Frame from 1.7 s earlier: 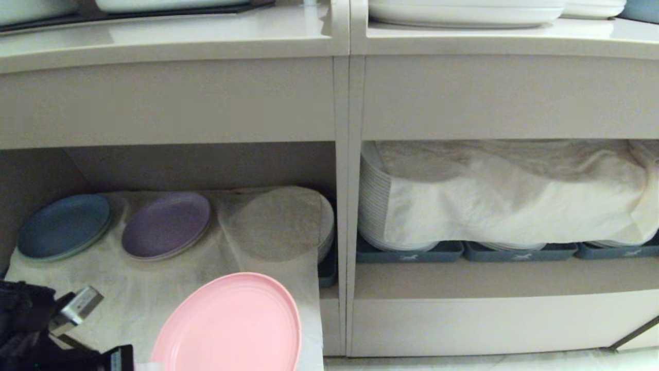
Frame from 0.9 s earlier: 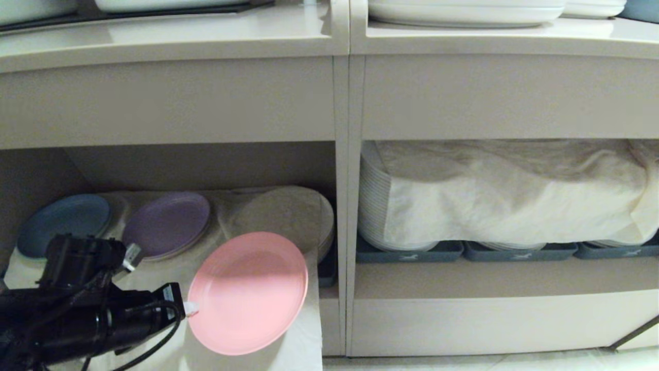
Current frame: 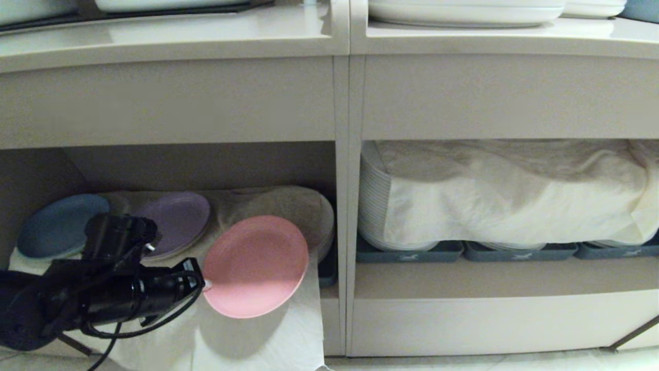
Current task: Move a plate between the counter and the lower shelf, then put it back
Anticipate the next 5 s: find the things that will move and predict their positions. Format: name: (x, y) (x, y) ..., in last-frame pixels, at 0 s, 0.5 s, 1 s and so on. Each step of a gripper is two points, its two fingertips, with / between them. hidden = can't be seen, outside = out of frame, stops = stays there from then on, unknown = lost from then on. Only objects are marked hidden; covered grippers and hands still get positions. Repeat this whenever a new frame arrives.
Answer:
pink plate: (255, 267) (259, 252) (262, 244) (266, 240) (268, 242) (268, 243) (271, 237) (273, 239) (275, 234) (277, 230) (280, 226)
robot's left gripper: (208, 287)/(209, 286) (215, 273)/(216, 272) (217, 272)/(218, 271) (223, 262)/(224, 261) (224, 263)/(225, 263) (225, 264)/(226, 263) (228, 258)/(230, 257) (230, 259)/(231, 258) (233, 254)/(234, 253) (236, 248)/(237, 247) (240, 247)/(241, 246)

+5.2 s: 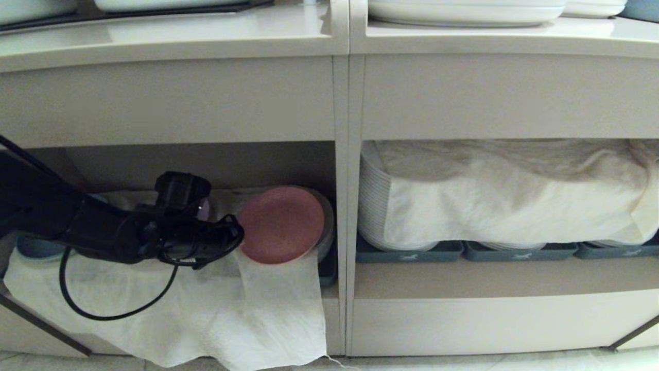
robot's left gripper: (241, 244)/(242, 243) (242, 243)/(244, 242) (243, 239)/(244, 238) (243, 238)/(244, 237) (244, 239)/(245, 238) (243, 237)/(244, 237) (244, 239)/(245, 238) (244, 240)/(245, 239) (245, 241)/(246, 240) (242, 243)/(247, 239) (233, 248)/(256, 229)

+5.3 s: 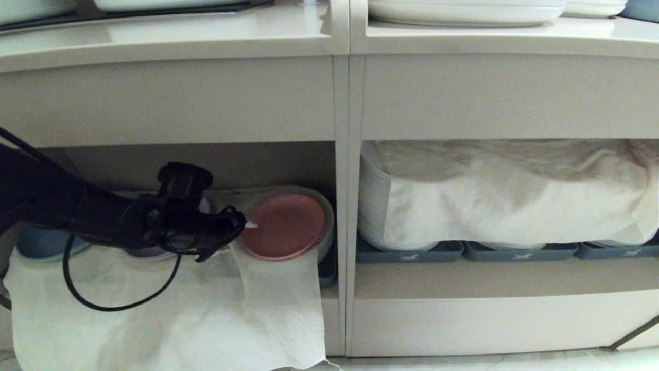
robot's left gripper: (229, 249)/(256, 225) (219, 262)/(252, 233) (207, 280)/(245, 247) (190, 301)/(228, 267) (175, 296)/(181, 291) (121, 326)/(123, 325) outside outside outside outside outside

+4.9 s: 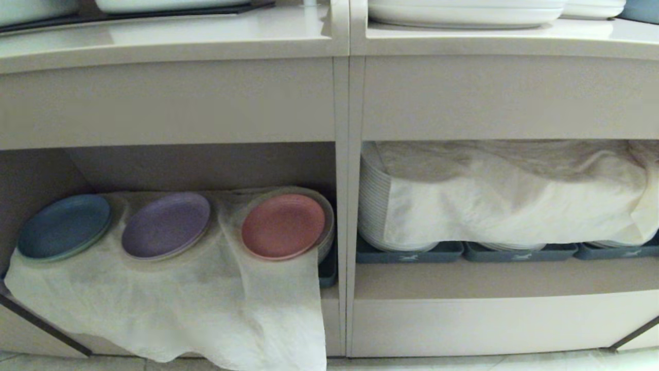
robot's left gripper: outside outside outside outside outside outside outside outside outside (108, 353)/(110, 352) (143, 331)/(145, 330)

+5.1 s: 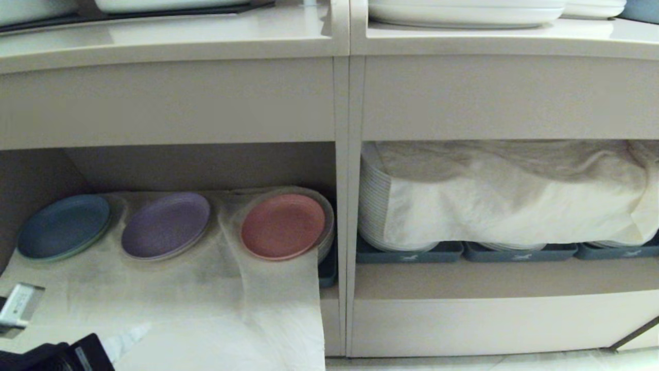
robot's left gripper: (149, 327)/(151, 326) (178, 300)/(179, 300) (202, 289)/(203, 288) (214, 282)/(215, 281) (227, 275)/(228, 274) (226, 280)/(242, 261) (222, 278)/(249, 250) (225, 271)/(255, 242) (228, 265)/(261, 238) (230, 260)/(264, 233) (231, 259)/(265, 233)

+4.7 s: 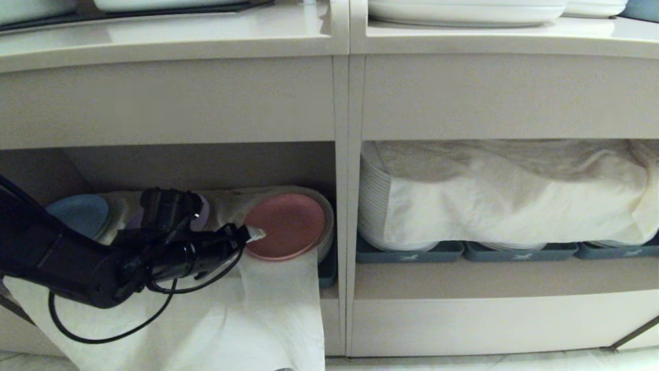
robot's left gripper: (230, 259)/(264, 233) (231, 259)/(265, 232) (233, 254)/(267, 229) (235, 254)/(268, 228) (235, 253)/(269, 229) (232, 256)/(266, 232) (232, 256)/(266, 232) (231, 258)/(266, 236) (232, 255)/(267, 234) (234, 252)/(269, 231) (243, 244)/(261, 233)

